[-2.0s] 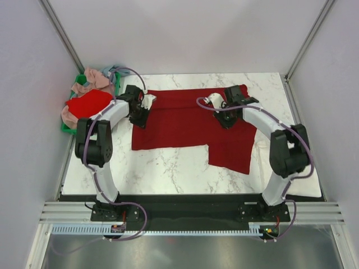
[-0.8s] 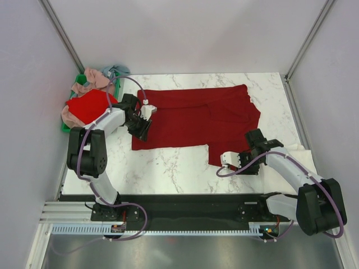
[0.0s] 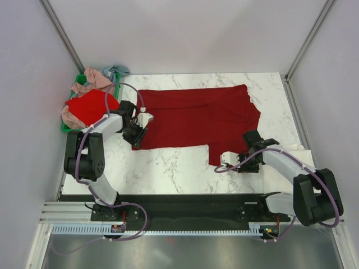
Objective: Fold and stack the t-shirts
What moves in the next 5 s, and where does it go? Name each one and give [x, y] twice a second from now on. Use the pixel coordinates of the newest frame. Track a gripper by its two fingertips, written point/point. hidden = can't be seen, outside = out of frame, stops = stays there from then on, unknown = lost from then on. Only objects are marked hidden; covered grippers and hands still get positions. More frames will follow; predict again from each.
dark red t-shirt: [200, 122] [200, 122] [200, 122] [200, 122] [198, 119] [195, 114] [195, 110] [196, 107] stops
robot's left gripper: [136, 144]/[139, 147] [129, 147]/[133, 150] [132, 148]/[134, 149] [138, 150]/[138, 150] [136, 142]/[136, 142] [135, 129]/[135, 129] [135, 118]/[135, 118] [136, 108]/[136, 108] [135, 107]/[136, 108] [135, 102]/[137, 103] [147, 113]/[148, 113]
robot's right gripper: [245, 171]/[245, 171] [244, 169]/[244, 169] [243, 168]/[243, 168] [243, 168]/[243, 168] [242, 139]/[242, 139] [248, 113]/[248, 113] [248, 97]/[248, 97] [244, 85]/[244, 85] [242, 78]/[243, 78] [239, 83]/[243, 80] [220, 87]/[222, 84]

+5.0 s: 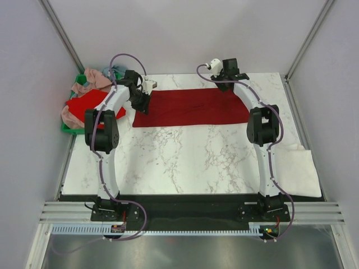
dark red t-shirt: [196, 107] [196, 107] [196, 107] [196, 107] [196, 107] [196, 107] [196, 107] [196, 108] [194, 115] [190, 121] [190, 121]
robot's left gripper: [148, 114]/[148, 114] [148, 119]/[148, 119] [148, 119]/[148, 119] [148, 119]/[148, 119] [148, 120]/[148, 120] [147, 119]/[148, 120] [141, 117]/[144, 119] [144, 117]/[146, 119] [146, 139]/[148, 141] [154, 151]/[156, 154] [156, 146]/[157, 146]
robot's right gripper: [219, 88]/[222, 85] [217, 92]/[220, 90] [216, 94]/[217, 94] [217, 92]/[217, 92] [214, 87]/[214, 87] [209, 87]/[214, 83] [233, 90]/[239, 86] [235, 107]/[239, 104] [235, 107]/[239, 105] [227, 94]/[231, 91] [230, 93]/[235, 91]

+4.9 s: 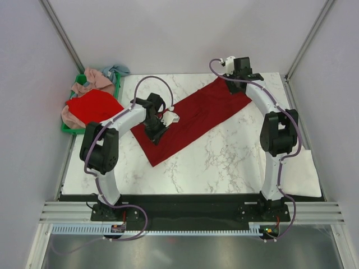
dark red t-shirt: [190, 121] [190, 124] [191, 127] [192, 131] [193, 134] [194, 133] [196, 137] [196, 141] stops
robot's left gripper: [156, 144]/[157, 144] [159, 154]/[160, 154] [182, 169]/[182, 170] [200, 172]/[200, 174] [166, 155]/[166, 156] [171, 159]/[172, 160] [182, 172]/[183, 173] [175, 178]/[176, 179] [169, 96]/[176, 103] [169, 91]/[173, 92] [173, 97]/[175, 97]
robot's right gripper: [230, 91]/[235, 88] [228, 107]/[232, 104] [221, 101]/[225, 98] [210, 97]/[215, 94] [209, 108]/[214, 106] [207, 118]/[211, 115] [204, 116]/[209, 113] [206, 122]/[210, 120] [208, 108]/[212, 105] [210, 116]/[214, 112] [210, 118]/[214, 114]

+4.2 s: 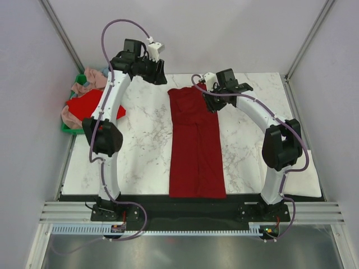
robot's left gripper: [162, 80]/[168, 83] [171, 94]/[175, 94] [174, 100]/[175, 100] [175, 106]/[177, 105] [178, 109]/[180, 109] [178, 109]/[179, 109] [177, 108]/[177, 108] [172, 98]/[172, 98] [164, 98]/[167, 98] [162, 110]/[166, 111] [158, 144]/[163, 141]
robot's right gripper: [208, 110]/[212, 107] [211, 118]/[215, 114] [209, 120]/[213, 116] [209, 121]/[213, 117] [209, 121]/[213, 117] [209, 122]/[212, 118] [208, 123]/[212, 119] [208, 122]/[211, 118] [208, 122]/[211, 118] [211, 123]/[215, 119] [223, 155]/[228, 154]

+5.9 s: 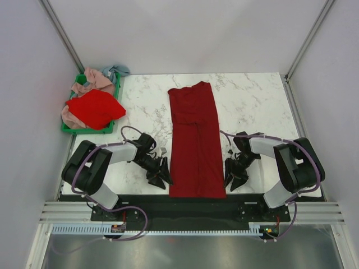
dark red t-shirt: [196, 142] [196, 142] [196, 141] [195, 125] [195, 122] [195, 120] stops
robot's left gripper: [166, 188]/[172, 184] [168, 189]/[173, 187] [172, 185]/[172, 185] [170, 147]/[170, 147] [173, 133]/[173, 133] [173, 127]/[173, 127] [163, 129]/[171, 127] [165, 149]/[174, 145] [171, 154]/[177, 151] [174, 154]/[176, 153] [175, 149]/[175, 149]
robot's right gripper: [223, 188]/[229, 190] [219, 188]/[225, 191] [218, 184]/[218, 184] [217, 151]/[217, 151] [216, 134]/[216, 134] [214, 126]/[215, 126] [223, 119]/[229, 121] [221, 143]/[227, 147] [220, 148]/[225, 152] [219, 147]/[222, 150] [220, 147]/[220, 147]

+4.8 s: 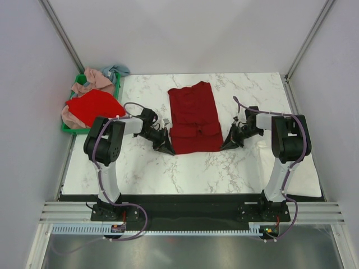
dark red t-shirt: [195, 119] [195, 116] [195, 118] [195, 109] [194, 104] [194, 103] [194, 103] [194, 104] [194, 105] [200, 121] [220, 147]
robot's left gripper: [175, 154]/[175, 154] [177, 139]/[177, 139] [176, 139]/[176, 139] [173, 115]/[173, 115] [167, 95]/[170, 95] [166, 81]/[172, 82] [181, 113]/[184, 111] [181, 118]/[184, 116] [180, 119]/[184, 117] [163, 104]/[168, 103] [157, 106]/[162, 105]
robot's right gripper: [220, 149]/[220, 149] [221, 142]/[221, 142] [222, 141]/[222, 141] [218, 107]/[218, 107] [205, 83]/[209, 84] [210, 79]/[218, 80] [211, 100]/[218, 102] [207, 99]/[212, 103] [206, 105]/[207, 105] [214, 119]/[214, 119] [232, 138]/[232, 138]

